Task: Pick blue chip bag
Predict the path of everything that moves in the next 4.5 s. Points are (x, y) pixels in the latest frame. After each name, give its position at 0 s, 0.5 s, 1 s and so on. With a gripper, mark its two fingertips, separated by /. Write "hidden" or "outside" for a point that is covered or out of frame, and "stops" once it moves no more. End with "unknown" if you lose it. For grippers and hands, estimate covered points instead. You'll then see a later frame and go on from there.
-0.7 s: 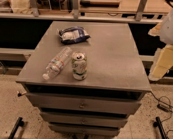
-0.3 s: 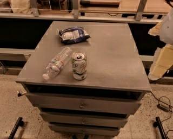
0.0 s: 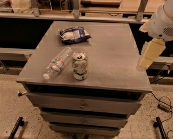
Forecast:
robot gripper with yellow fingers: (140, 69)/(140, 29) (108, 51)/(109, 20) (88, 41)/(89, 15) (79, 38)/(81, 15) (80, 40)/(83, 18) (80, 43)/(85, 22) (77, 43)/(83, 24) (77, 42)/(81, 27) (77, 41)/(80, 30) (81, 35)/(84, 28)

